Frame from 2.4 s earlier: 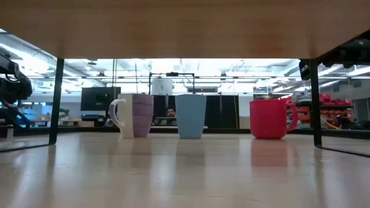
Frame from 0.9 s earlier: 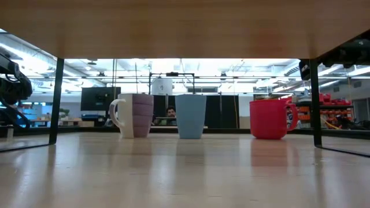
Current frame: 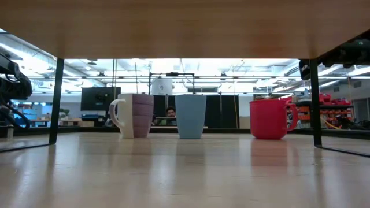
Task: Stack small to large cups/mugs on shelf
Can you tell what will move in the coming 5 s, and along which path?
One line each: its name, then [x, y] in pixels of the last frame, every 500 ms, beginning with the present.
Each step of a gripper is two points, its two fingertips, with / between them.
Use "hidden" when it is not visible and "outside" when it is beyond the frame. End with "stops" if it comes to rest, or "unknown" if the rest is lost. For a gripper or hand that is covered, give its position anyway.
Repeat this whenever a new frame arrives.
right gripper: [303, 80]/[308, 79] [303, 80]/[308, 79] [303, 77]/[307, 77] [302, 70]/[307, 70] outside outside outside outside outside outside outside

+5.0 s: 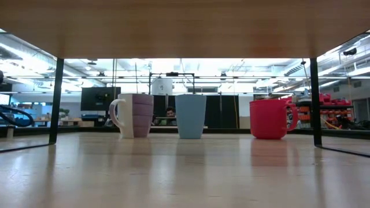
left gripper: outside outside outside [120, 70]/[123, 68] [125, 84]/[129, 82] [131, 98]/[134, 96] [131, 101]/[135, 100] [130, 101]/[133, 99] [128, 108]/[132, 107] stops

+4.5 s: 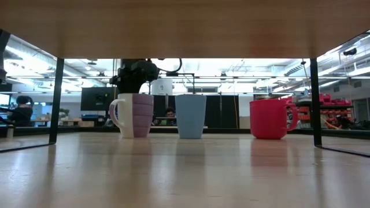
purple and white mug: [134, 116] [135, 116] [139, 115] [146, 94] hidden hidden hidden hidden hidden hidden hidden
left gripper: [129, 108]/[132, 107] [129, 108]/[132, 107] [129, 108]/[131, 107] [137, 87]/[139, 87] outside outside outside outside outside outside outside

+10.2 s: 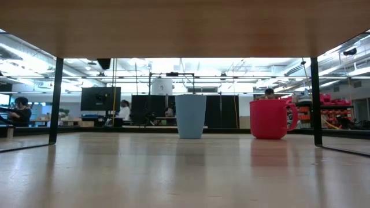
light blue cup: [191, 116] [191, 116] [191, 116] [191, 116] [191, 116] [191, 113] [190, 96] [190, 79] [190, 69] hidden hidden
left gripper: [104, 69]/[108, 69] [101, 79]/[105, 78] [99, 88]/[103, 87] [100, 88]/[104, 87] [101, 88]/[105, 87] stops
right gripper: outside outside [209, 87]/[205, 86] [207, 93]/[203, 91] [205, 98]/[202, 97] [203, 99]/[201, 98] [203, 82]/[201, 81] [202, 65]/[201, 64] [202, 55]/[201, 54] outside outside

